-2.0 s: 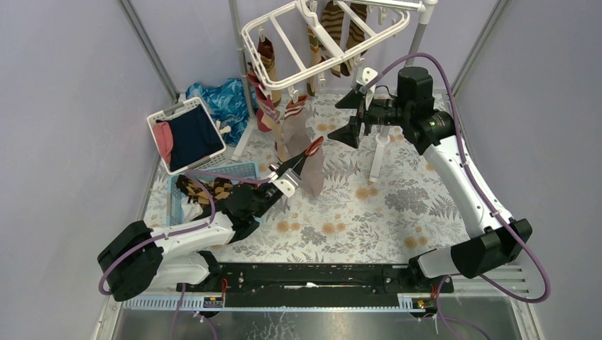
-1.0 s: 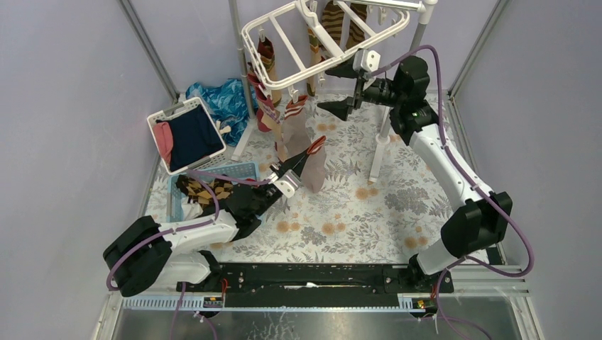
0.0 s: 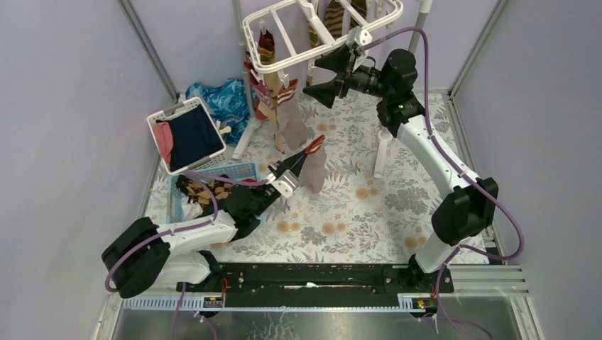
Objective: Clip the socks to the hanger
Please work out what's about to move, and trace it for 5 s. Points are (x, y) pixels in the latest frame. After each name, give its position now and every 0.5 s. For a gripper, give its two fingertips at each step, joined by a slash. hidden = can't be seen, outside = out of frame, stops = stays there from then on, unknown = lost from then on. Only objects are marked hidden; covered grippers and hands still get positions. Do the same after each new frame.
taupe sock with red-and-white striped cuff: (314, 164) (314, 164) (313, 164) (312, 164) (311, 163) (316, 172) (321, 182) (321, 197) (325, 202) (331, 202) (337, 197)
robot's left gripper: (310, 147)/(310, 147) (309, 147)/(309, 147) (308, 147)/(308, 147) (308, 147)/(308, 147) (306, 146)/(306, 146) (311, 153)/(311, 153) (316, 164)/(316, 164) (317, 177)/(317, 177) (325, 184)/(325, 184) (330, 184)/(330, 184) (332, 183)/(332, 183)
robot's right gripper: (302, 89)/(312, 62) (299, 81)/(312, 57) (299, 74)/(313, 54) (301, 71)/(311, 56) (301, 71)/(311, 57) (310, 97)/(324, 77) (335, 133)/(346, 109) (359, 205)/(356, 175) (353, 206)/(346, 176) (346, 199)/(341, 181) (339, 184)/(339, 184)

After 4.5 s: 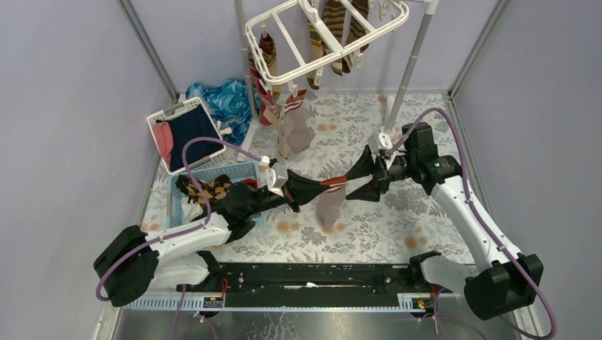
taupe sock with red-and-white striped cuff: (331, 202) (337, 197) (344, 192) (348, 191) stops
robot's left gripper: (330, 184)/(330, 184) (332, 182)/(332, 183) (302, 134)/(317, 158) (307, 105)/(328, 121) (303, 81)/(328, 95) (307, 71)/(328, 82) (308, 65)/(326, 73) (311, 65)/(326, 72) stops
robot's right gripper: (345, 198)/(341, 181) (339, 184)/(339, 184) (345, 177)/(345, 177) stops

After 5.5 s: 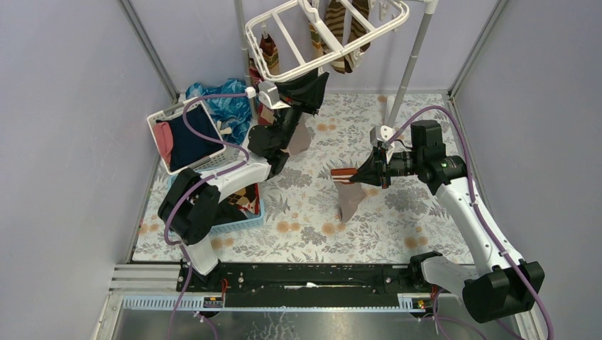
taupe sock with red-and-white striped cuff: (349, 193) (347, 190) (338, 164) (329, 137) (326, 128) stops
robot's right gripper: (349, 178)/(349, 178) (349, 174)/(349, 174) (341, 148)/(341, 148) (330, 119)/(330, 119) (329, 104)/(329, 104) (328, 104)/(328, 104) (325, 107)/(325, 107) (323, 103)/(323, 103) stops

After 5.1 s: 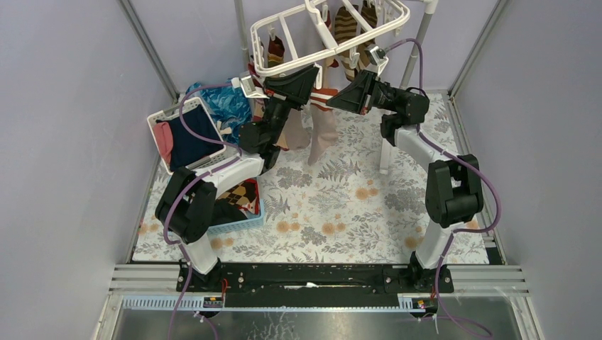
taupe sock with red-and-white striped cuff: (323, 125) (320, 125) (318, 126) (319, 126) (318, 125) (320, 136) (337, 138) (341, 143) (336, 144) (329, 137) (322, 129)
robot's right gripper: (325, 102)/(325, 102) (321, 104)/(321, 104) (317, 104)/(317, 104) (317, 101)/(317, 101) (315, 99)/(315, 99) (321, 121)/(321, 121) (331, 110)/(331, 110) (344, 135)/(344, 135) (332, 115)/(332, 115) (323, 105)/(323, 105) (322, 101)/(322, 101)

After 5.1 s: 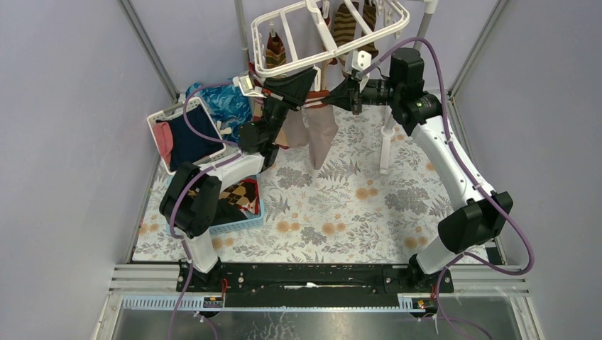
taupe sock with red-and-white striped cuff: (321, 128) (320, 116) (321, 116) (320, 116) (317, 115) (315, 115) (316, 115) (321, 113) stops
robot's left gripper: (309, 66)/(309, 67) (309, 66)/(309, 67) (309, 66)/(309, 67) (309, 65)/(309, 67) (309, 65)/(310, 70) (304, 67)/(307, 74) (293, 80)/(298, 86) (301, 120)/(305, 133) (254, 162)/(274, 170) (236, 174)/(259, 170) (229, 180)/(242, 174)
robot's right gripper: (322, 99)/(322, 99) (324, 93)/(324, 93) (322, 88)/(322, 88) (322, 90)/(322, 90) (321, 89)/(321, 89) (321, 105)/(324, 94) (325, 122)/(332, 103) (342, 159)/(349, 135) (360, 187)/(369, 163) (362, 188)/(371, 165) (363, 189)/(373, 167)

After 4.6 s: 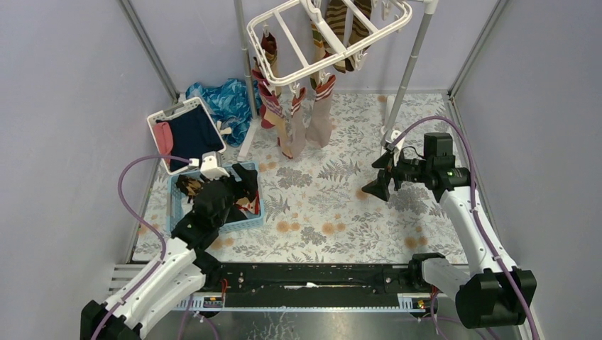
robot's left gripper: (234, 176)/(255, 171) (227, 181)/(240, 175) (223, 187)/(235, 178) (221, 187)/(235, 177) (217, 189)/(240, 175) (225, 191)/(248, 181) (228, 191)/(250, 180) (227, 192)/(244, 179) (227, 194)/(242, 180) (227, 192)/(241, 181) (227, 191)/(235, 185)
robot's right gripper: (362, 189)/(372, 166) (364, 189)/(374, 167) (365, 189)/(375, 166) (366, 190)/(376, 167) (368, 189)/(379, 166) (368, 192)/(378, 169) (375, 195)/(383, 172) stops

